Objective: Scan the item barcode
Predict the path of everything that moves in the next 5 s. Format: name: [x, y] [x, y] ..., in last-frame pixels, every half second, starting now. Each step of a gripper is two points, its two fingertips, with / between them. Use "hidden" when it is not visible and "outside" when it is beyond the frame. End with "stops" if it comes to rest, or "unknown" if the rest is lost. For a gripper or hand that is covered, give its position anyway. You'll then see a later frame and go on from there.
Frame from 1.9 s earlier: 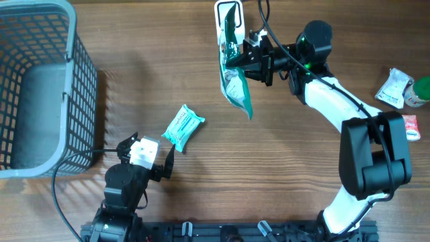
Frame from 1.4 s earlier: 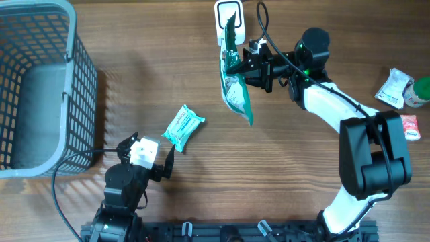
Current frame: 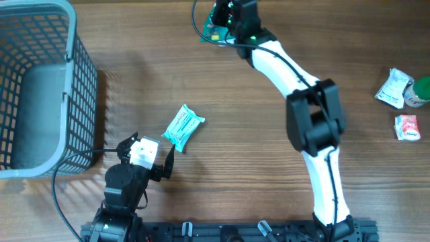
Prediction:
green glove bag: [220, 23] [219, 20] [230, 19] [316, 31] [375, 52] [366, 60] [379, 71] [394, 81] [405, 89] stops
white sachet: [394, 88] [394, 88] [394, 88] [394, 88] [393, 87] [391, 82] [400, 89] hidden hidden [428, 118] [428, 118]
robot's right gripper: outside outside [220, 0]/[221, 1] [340, 11]/[341, 11] [386, 53]/[387, 54] [349, 54]/[349, 54] [391, 77]/[392, 78] [382, 53]/[403, 77] [254, 44]/[280, 56] [185, 111]/[203, 98] [191, 122]/[194, 121]

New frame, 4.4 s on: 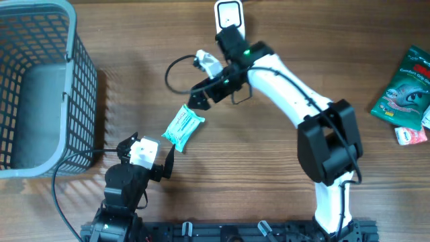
light teal wipes packet: [183, 128] [184, 129] [197, 134] [224, 129] [217, 116] [211, 104] [245, 96] [267, 97] [275, 87] [285, 77] [285, 76]
robot's right gripper: [189, 106]/[208, 93] [188, 123]/[196, 117] [210, 128]/[211, 128] [231, 129]/[232, 130] [216, 128]/[217, 128] [225, 104]/[226, 105] [258, 92]/[259, 93] [273, 94]/[273, 94] [268, 86]/[269, 87] [246, 51]/[246, 51] [288, 53]/[301, 82]

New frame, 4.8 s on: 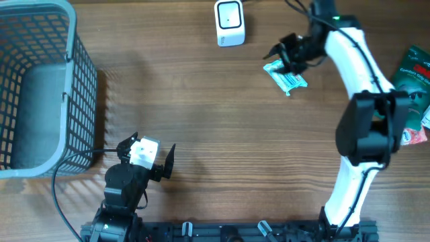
light teal wipes packet: [285, 77] [285, 76] [279, 79] [272, 90] [266, 75] [238, 23] [232, 26] [311, 61] [360, 88] [361, 93] [361, 93]
robot's right gripper: [267, 58]/[273, 72] [289, 58]/[304, 84] [291, 79]/[294, 84] [278, 96]/[278, 98] [271, 79]/[271, 80] [243, 22]/[244, 24] [246, 30]/[246, 32] [349, 63]/[349, 65] [376, 76]/[380, 101] [364, 70]/[384, 106] [367, 164]/[398, 181]

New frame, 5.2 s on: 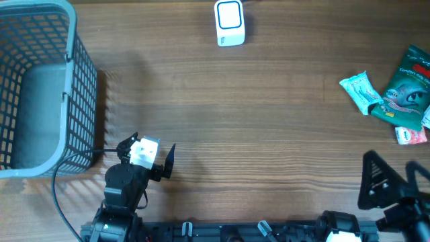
robot's left gripper: [139, 134]/[172, 145] [139, 134]/[172, 145] [139, 134]/[172, 145] [139, 134]/[172, 145] [139, 134]/[172, 145] [139, 134]/[172, 145] [139, 130]/[172, 142] [130, 126]/[165, 136] [122, 126]/[159, 133] [117, 127]/[154, 130] [117, 127]/[154, 130]
robot's right gripper: [367, 151]/[409, 159] [334, 132]/[374, 125] [311, 122]/[346, 114] [307, 122]/[338, 120] [311, 122]/[343, 124] stops

